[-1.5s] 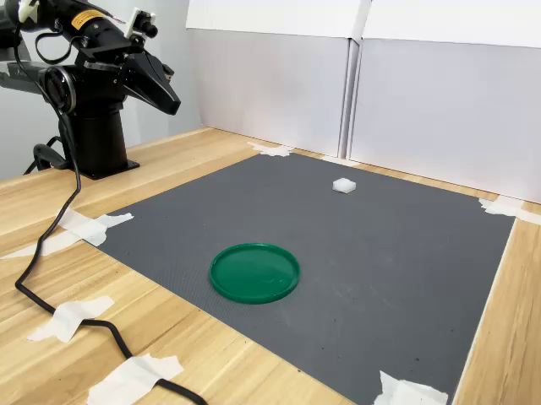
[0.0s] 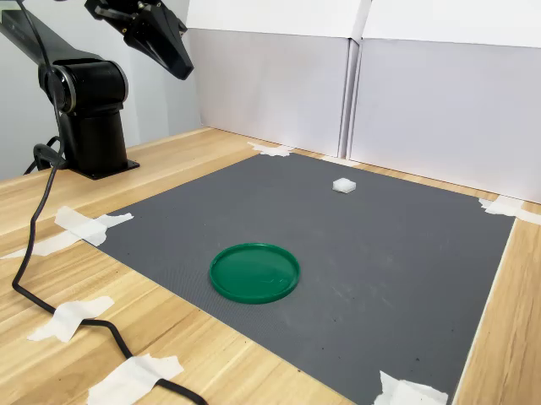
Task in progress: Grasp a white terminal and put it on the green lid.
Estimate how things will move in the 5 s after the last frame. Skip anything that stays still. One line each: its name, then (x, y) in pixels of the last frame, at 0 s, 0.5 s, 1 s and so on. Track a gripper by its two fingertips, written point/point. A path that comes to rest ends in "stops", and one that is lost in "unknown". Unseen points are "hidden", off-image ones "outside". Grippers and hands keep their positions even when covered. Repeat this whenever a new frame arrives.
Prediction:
white terminal: (344, 185) (344, 185) (344, 185) (344, 185) (344, 185) (344, 185) (344, 185) (344, 185) (343, 184) (337, 167) (311, 111)
black robot gripper: (186, 75)/(189, 73) (223, 72)/(224, 70) (260, 69)/(259, 67) (316, 89)/(299, 88) (350, 101)/(326, 98) (358, 135)/(335, 126) (355, 167)/(333, 153) (353, 186)/(332, 171) (352, 195)/(333, 181) (342, 175)/(332, 169) (315, 119)/(307, 114)

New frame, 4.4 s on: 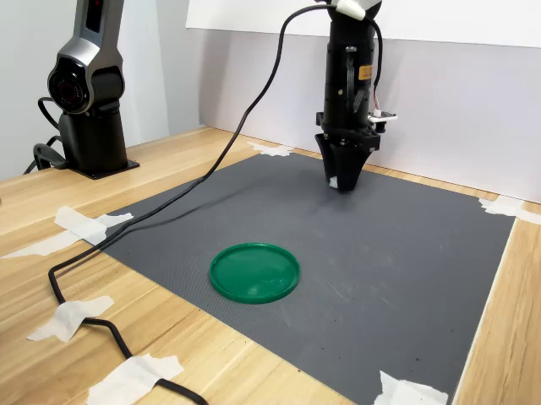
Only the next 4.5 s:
white terminal: (341, 181) (323, 108) (264, 121) (257, 196) (251, 241) (251, 254) (254, 262) stops
black robot gripper: (346, 190)/(335, 183) (329, 116)/(319, 111) (258, 131)/(262, 124) (251, 208)/(255, 197) (246, 254)/(249, 241) (248, 247)/(252, 230) (254, 228)/(258, 208) (267, 46)/(270, 43) (212, 86)/(216, 83) (188, 73)/(193, 69)

